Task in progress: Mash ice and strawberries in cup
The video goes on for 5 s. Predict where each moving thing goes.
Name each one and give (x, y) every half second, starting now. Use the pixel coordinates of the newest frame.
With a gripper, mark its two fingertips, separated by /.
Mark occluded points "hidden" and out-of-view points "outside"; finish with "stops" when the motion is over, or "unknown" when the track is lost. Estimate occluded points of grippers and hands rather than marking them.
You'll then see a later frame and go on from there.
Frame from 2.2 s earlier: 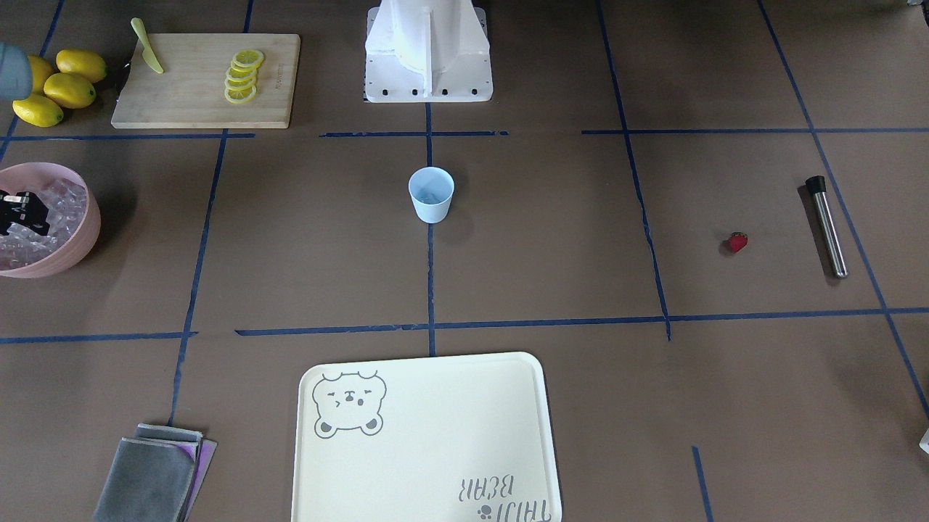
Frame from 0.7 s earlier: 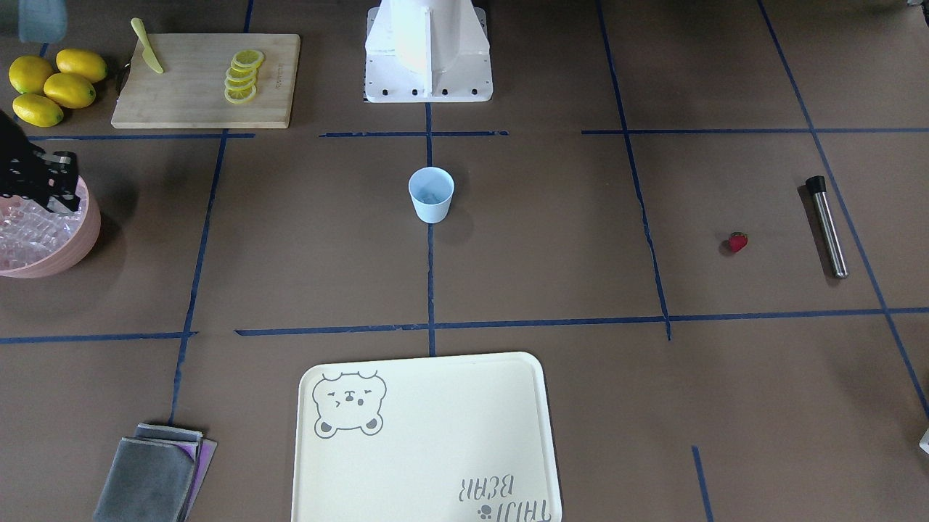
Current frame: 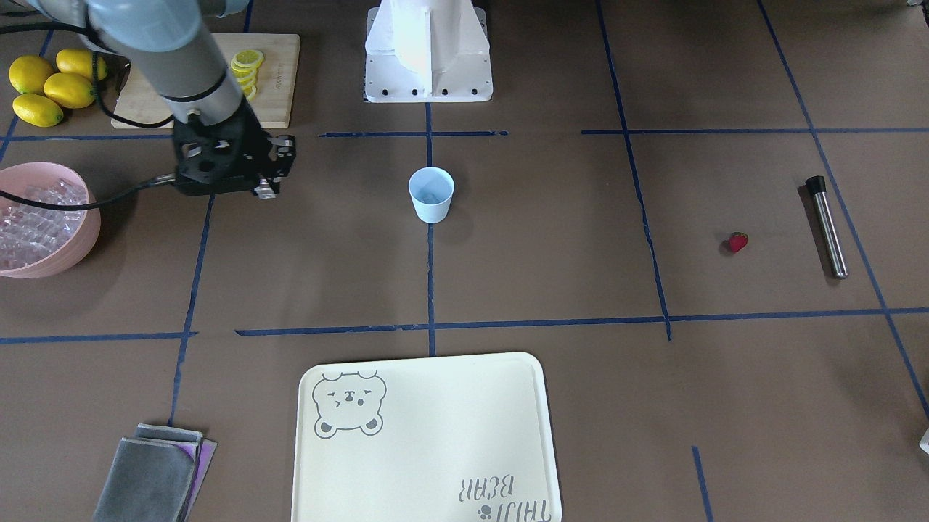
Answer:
clear ice cube: (266, 191) (335, 186) (405, 180) (425, 183) (430, 189) (435, 195) stops
robot's left gripper: outside outside outside outside outside outside outside/(924, 178) (873, 195)/(822, 193) (791, 207)/(744, 208) (762, 220)/(716, 221) (754, 235)/(708, 236)
robot's right gripper: (312, 182)/(296, 183) (398, 168)/(384, 169) (428, 172)/(414, 173) (436, 172)/(422, 173) (443, 171)/(417, 174) (454, 167)/(403, 171) (396, 185)/(336, 189) (211, 233)/(136, 245) outside outside outside

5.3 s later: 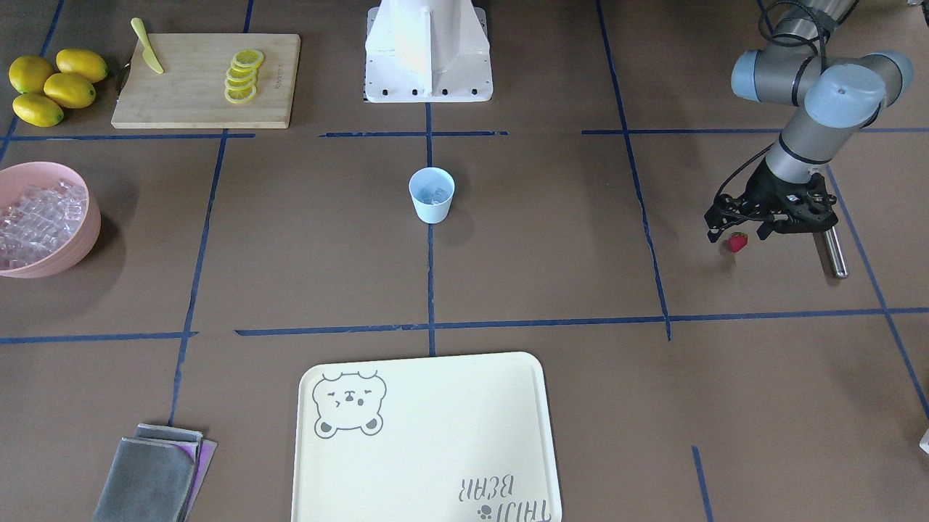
red strawberry: (737, 242) (737, 242) (737, 242) (737, 242) (738, 242) (739, 242) (734, 234) (707, 221) (627, 201) (536, 189) (465, 184)
robot's left gripper: (756, 237)/(711, 239) (760, 238)/(715, 241) (759, 239)/(719, 242) (758, 239)/(719, 242) (753, 241)/(718, 243) (746, 243)/(728, 244) (740, 236)/(725, 236) (720, 222)/(704, 222) (640, 201)/(623, 204) (534, 184)/(517, 187) (467, 178)/(451, 181)

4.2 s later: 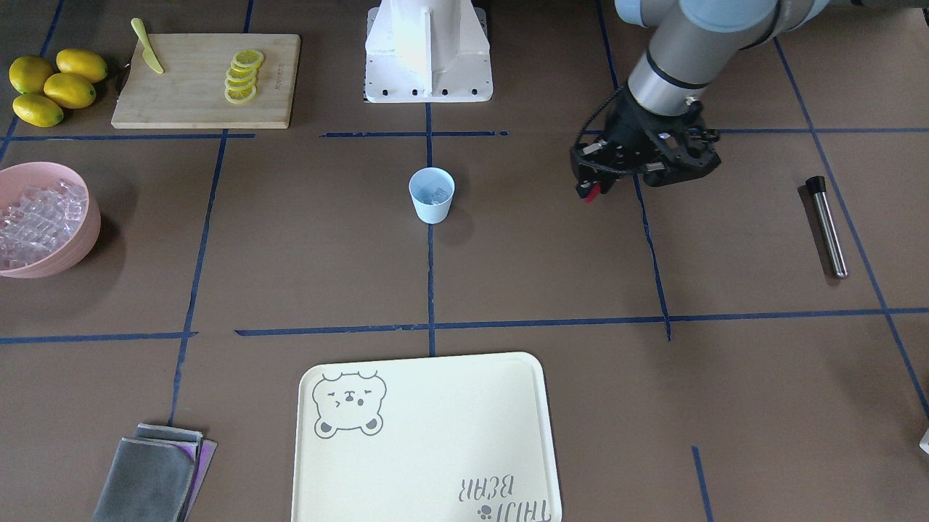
red strawberry: (591, 193) (503, 187) (458, 183) (441, 180) (429, 186) (427, 200) stops
robot's left gripper: (598, 190)/(581, 193) (504, 182)/(487, 186) (457, 175)/(440, 178) (440, 177)/(424, 179) (440, 174)/(417, 177) (456, 167)/(407, 172) (519, 163)/(466, 167) (650, 190)/(594, 190) (798, 207)/(741, 203) (840, 227)/(789, 220) (853, 247)/(806, 242)

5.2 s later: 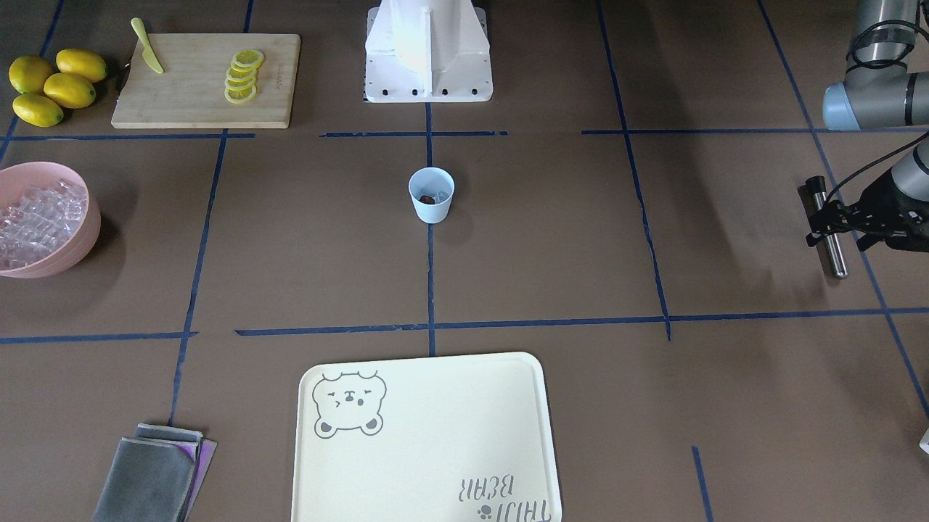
robot's left gripper: (858, 249)/(810, 245) (861, 249)/(814, 246) (860, 250)/(814, 248) (860, 250)/(814, 249) (859, 251)/(814, 249) (855, 252)/(815, 250) (855, 251)/(814, 250) (854, 251)/(813, 250) (845, 252)/(817, 251) (836, 253)/(822, 253) (833, 253)/(818, 251)

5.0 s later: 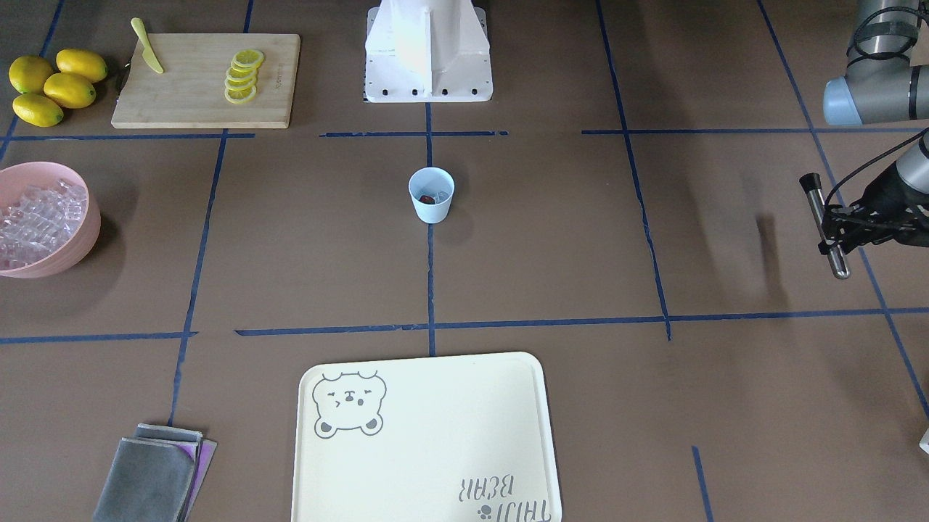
steel muddler with black tip: (824, 225) (811, 208) (797, 192) (767, 177) (672, 168) (578, 159) (503, 147) (456, 130) (434, 129) (440, 148) (437, 157)
robot's left gripper: (834, 253)/(819, 251) (867, 237)/(848, 234) (882, 217)/(858, 213) (790, 195)/(768, 184) (689, 174)/(669, 159) (562, 166)/(544, 152) (485, 132)/(469, 119) (441, 113)/(425, 101) (443, 127)/(426, 115) (444, 143)/(428, 132) (436, 154)/(420, 143)

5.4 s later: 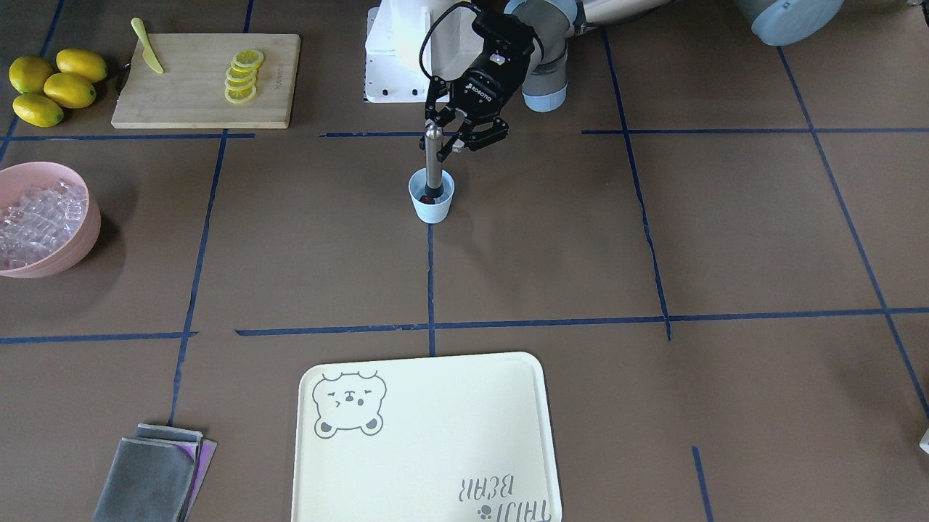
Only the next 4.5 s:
steel muddler with black tip: (434, 164) (434, 164) (433, 164) (433, 164) (430, 158) (435, 145) (459, 150) (517, 179) (592, 221) (667, 262)
robot's left gripper: (435, 155)/(420, 145) (434, 153)/(419, 143) (434, 156)/(419, 146) (436, 160)/(421, 150) (435, 155)/(420, 144) (440, 142)/(424, 130) (461, 131)/(443, 117) (528, 197)/(510, 182) (639, 279)/(620, 267) (693, 298)/(676, 292)

